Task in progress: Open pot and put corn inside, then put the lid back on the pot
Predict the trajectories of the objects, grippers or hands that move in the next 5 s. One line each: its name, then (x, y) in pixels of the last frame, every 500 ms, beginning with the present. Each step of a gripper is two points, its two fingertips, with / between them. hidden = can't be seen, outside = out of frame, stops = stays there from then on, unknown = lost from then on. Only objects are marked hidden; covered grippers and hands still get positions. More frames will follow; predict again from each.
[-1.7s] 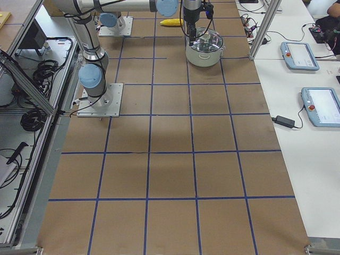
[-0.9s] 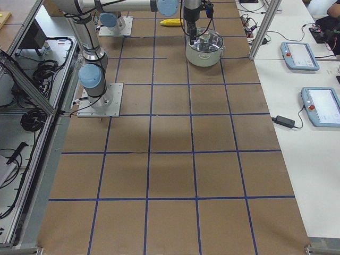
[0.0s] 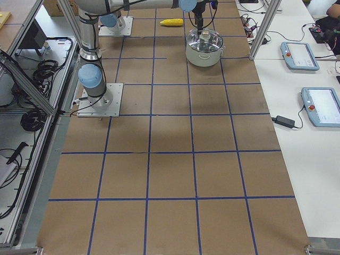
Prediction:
robot's right gripper: (197, 25)/(199, 35) (201, 26)/(204, 34) (200, 28)/(203, 36) (200, 30)/(203, 39) (200, 32)/(203, 39) (201, 34)/(202, 37) (202, 35)/(202, 36) (205, 27)/(207, 34) (206, 27)/(209, 35) (207, 29)/(210, 38) (207, 30)/(210, 38)

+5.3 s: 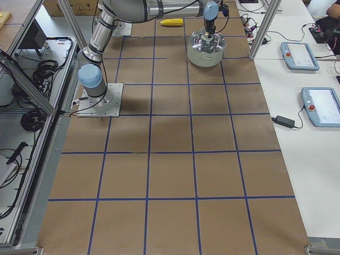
glass pot lid: (208, 41) (213, 43) (218, 44) (222, 47) (226, 54) (229, 61) (231, 65) (232, 65) stops
yellow corn cob: (172, 22) (172, 22) (172, 22) (172, 22) hidden hidden hidden hidden hidden (195, 15) (200, 23)
robot's left gripper: outside outside outside outside outside/(183, 1) (182, 8)/(182, 14) (178, 17)/(177, 23) (178, 19)/(177, 23) (182, 16)/(182, 18) (195, 14)/(195, 15) (208, 26)/(209, 28)
robot's right gripper: (208, 33)/(210, 38) (208, 33)/(210, 38) (213, 29)/(216, 33) (225, 38)/(228, 43) (232, 50)/(234, 56) (233, 55)/(234, 61) (233, 55)/(235, 61) (235, 55)/(237, 61) stops

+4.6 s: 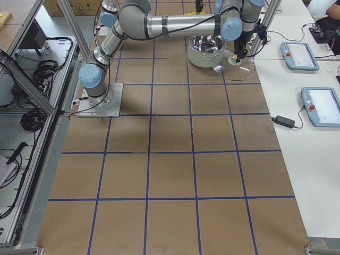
glass pot lid: (234, 65) (234, 64) (234, 63) (233, 61) (232, 58) (227, 53) (219, 47) (211, 41) (208, 40) stops
yellow corn cob: (195, 15) (201, 25) (206, 34) (207, 41) (207, 46) stops
robot's left gripper: (198, 15)/(198, 16) (209, 29)/(210, 31) (214, 33)/(215, 35) (213, 35)/(214, 40) (213, 25)/(215, 32) outside/(205, 7) outside outside outside stops
robot's right gripper: (236, 56)/(238, 62) (236, 55)/(238, 61) (236, 54)/(238, 60) (236, 53)/(238, 59) (235, 51)/(236, 57) (230, 44)/(231, 49) (224, 36)/(225, 41) (214, 31)/(215, 35) (207, 31)/(209, 36) stops

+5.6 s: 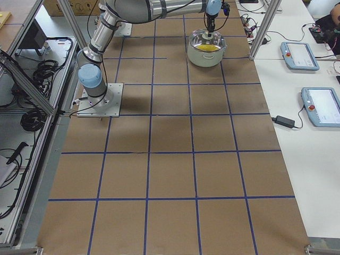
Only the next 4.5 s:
robot's right gripper: (208, 32)/(209, 36) (208, 32)/(209, 37) (212, 26)/(214, 35) (220, 26)/(223, 36) (214, 30)/(216, 41) (194, 25)/(196, 36) (187, 28)/(190, 39) (190, 29)/(192, 40) stops

